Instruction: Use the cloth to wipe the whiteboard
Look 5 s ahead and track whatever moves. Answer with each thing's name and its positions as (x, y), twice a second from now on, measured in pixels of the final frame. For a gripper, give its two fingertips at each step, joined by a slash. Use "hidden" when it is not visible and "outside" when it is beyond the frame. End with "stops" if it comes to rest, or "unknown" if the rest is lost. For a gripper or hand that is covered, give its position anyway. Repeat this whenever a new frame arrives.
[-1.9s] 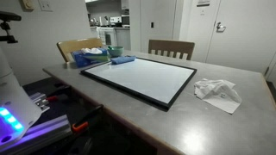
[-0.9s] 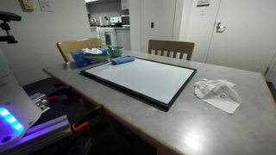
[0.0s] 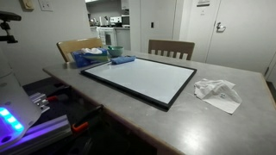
gripper: outside outside (147, 10)/(129, 10) (143, 19)/(127, 19) (141, 24)/(125, 24) (137, 26)/(123, 27) (133, 34)/(119, 35) (131, 43)/(119, 43) (131, 51)/(119, 51) (131, 55)/(120, 55) (130, 54)/(119, 53)

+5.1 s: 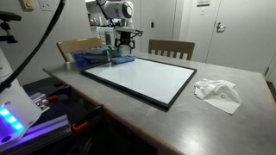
gripper: (130, 54)/(119, 53) (130, 57)/(119, 56) (128, 59)/(117, 58) (127, 60)/(117, 59) (127, 59)/(121, 59) (125, 59)/(124, 59) (125, 58)/(124, 58) (122, 56)/(121, 55) (121, 58)/(120, 57) (123, 58)/(122, 57) (125, 58)/(124, 58)

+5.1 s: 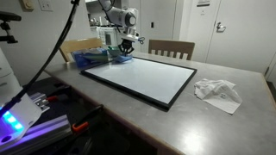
blue cloth: (123, 59) (125, 59) (127, 60) (129, 61) (133, 62) (137, 64) (139, 64) (140, 64) (144, 65) (149, 66) (153, 67)
gripper: (125, 58)/(124, 58) (127, 59)/(126, 58) (128, 59)/(127, 59) (131, 61)/(130, 61) (134, 62)/(133, 62) (139, 63)/(138, 63) (139, 63)/(138, 63) (141, 64)/(140, 64) (145, 65)/(144, 65) (150, 66)/(148, 66) (154, 67)/(152, 67)

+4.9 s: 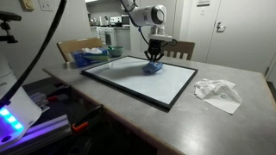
blue cloth: (153, 67) (157, 69) (164, 71) (171, 73) (177, 74) (179, 75) (177, 77) (175, 80) (169, 81) (164, 82) (158, 80)
black-framed whiteboard: (143, 77) (143, 77) (143, 77) (143, 77) (143, 78) (143, 78) (141, 79) (139, 81) (138, 81) stops
gripper: (153, 67)/(152, 67) (157, 69)/(156, 68) (164, 71)/(162, 71) (171, 73)/(169, 72) (177, 74)/(176, 74) (178, 75)/(177, 74) (179, 78)/(177, 77) (176, 79)/(175, 79) (172, 80)/(170, 80) (166, 81)/(164, 81) (161, 80)/(160, 80)

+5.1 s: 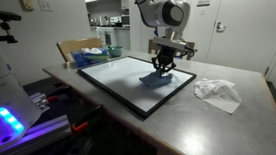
blue cloth: (156, 79) (145, 74) (136, 70) (132, 68) (128, 66) (125, 64) (123, 64) (122, 64) (121, 64) stops
gripper: (159, 79)/(158, 79) (149, 74)/(148, 74) (139, 71)/(138, 70) (135, 68)/(134, 68) (131, 66)/(129, 65) (128, 61)/(127, 61) (125, 61)/(124, 61) (123, 63)/(122, 62) stops

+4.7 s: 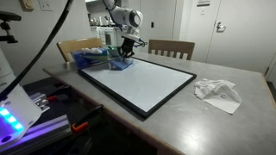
blue cloth: (121, 64) (118, 63) (115, 62) (110, 61) (106, 62) (105, 62) (105, 62) (104, 63) (103, 64) (101, 64) (98, 63)
gripper: (123, 63)/(122, 63) (121, 62)/(120, 62) (117, 61)/(116, 61) (113, 60)/(113, 60) (108, 61)/(107, 61) (107, 61)/(106, 60) (109, 62)/(108, 61) (108, 62)/(107, 62) (105, 62)/(104, 61) (104, 61)/(103, 61) (102, 60)/(102, 60)

